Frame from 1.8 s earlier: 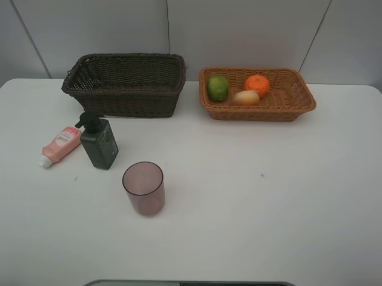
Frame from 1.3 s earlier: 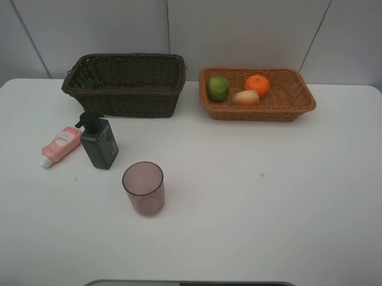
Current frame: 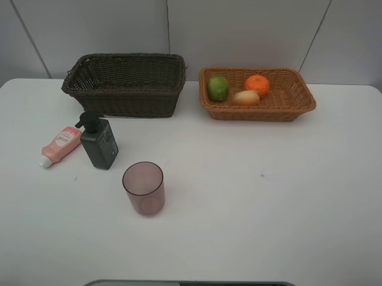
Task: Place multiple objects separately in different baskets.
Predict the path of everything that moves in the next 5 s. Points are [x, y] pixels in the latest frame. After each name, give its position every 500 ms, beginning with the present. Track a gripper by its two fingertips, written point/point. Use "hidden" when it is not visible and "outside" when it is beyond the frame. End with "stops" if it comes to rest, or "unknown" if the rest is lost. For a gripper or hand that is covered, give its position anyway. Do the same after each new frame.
dark green pump bottle: [98, 142] [98, 142] [98, 142] [98, 142] [98, 142] [98, 142] [98, 142] [100, 142] [101, 142] [98, 127] [95, 88]
black robot gripper: outside outside outside [52, 95]/[97, 99] [64, 117]/[107, 120] [73, 124]/[114, 127] [81, 136]/[121, 139] [86, 136]/[115, 139] [87, 136]/[112, 139] [85, 121]/[109, 124] [83, 83]/[106, 85]

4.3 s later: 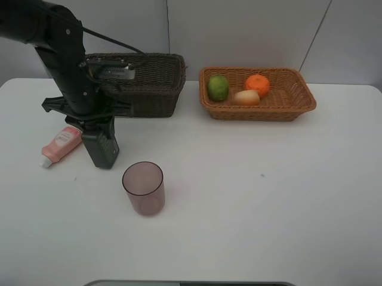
dark green pump bottle: [100, 141] [96, 102] [92, 62] [96, 63] [105, 73] [108, 74] stops
black robot gripper: [85, 135]/[110, 138] [83, 97]/[108, 99] [82, 59]/[105, 61] [86, 62]/[108, 63] [95, 74]/[116, 75] [96, 76]/[120, 77] [86, 60]/[119, 62] [69, 41]/[107, 44] [67, 52]/[109, 59] [86, 123]/[111, 141] [104, 143]/[127, 157]

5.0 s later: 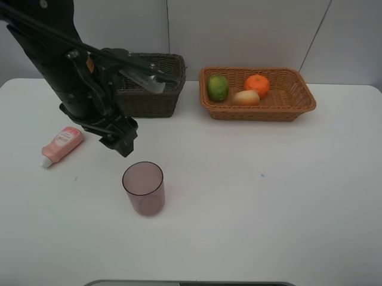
translucent mauve cup: [144, 188] [144, 188] [144, 188] [140, 183] [139, 181] [140, 171] [144, 127] [142, 72] [144, 59] [146, 66] [145, 71]
black robot gripper: [103, 141]/[127, 155] [115, 160]/[135, 172] [127, 178]/[143, 188] [131, 179]/[150, 184] [132, 178]/[152, 182] [134, 169]/[154, 172] [135, 124]/[157, 121] [129, 68]/[152, 58] [131, 56]/[153, 49] [136, 63]/[157, 61] [139, 70]/[158, 69]

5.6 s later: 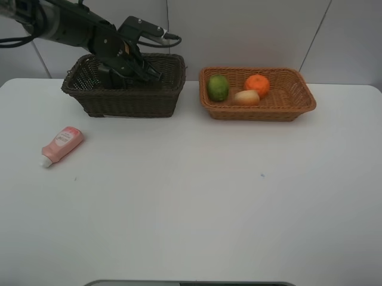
black robot gripper: [144, 79]/[159, 80] [131, 77]/[148, 77] [118, 74]/[136, 74] [56, 94]/[92, 100] [25, 105]/[67, 114] [28, 121]/[66, 131] [40, 139]/[73, 149] [51, 139]/[80, 149] [56, 139]/[82, 149] [57, 138]/[79, 148] [56, 135]/[79, 145]

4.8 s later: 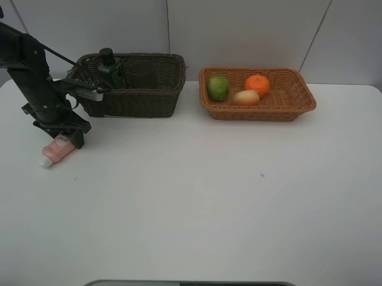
pink tube with white cap: [61, 146] [60, 140] [53, 85] [52, 36] [65, 38] [78, 64] [82, 70] [86, 76] [97, 80] stops
black robot gripper: [57, 138]/[79, 148] [55, 131]/[79, 140] [42, 74]/[71, 79] [37, 24]/[69, 24] [52, 27]/[79, 25] [67, 54]/[91, 53] [71, 58]/[94, 56] [74, 62]/[98, 59] [75, 63]/[103, 62] [65, 57]/[89, 59] [26, 82]/[47, 80]

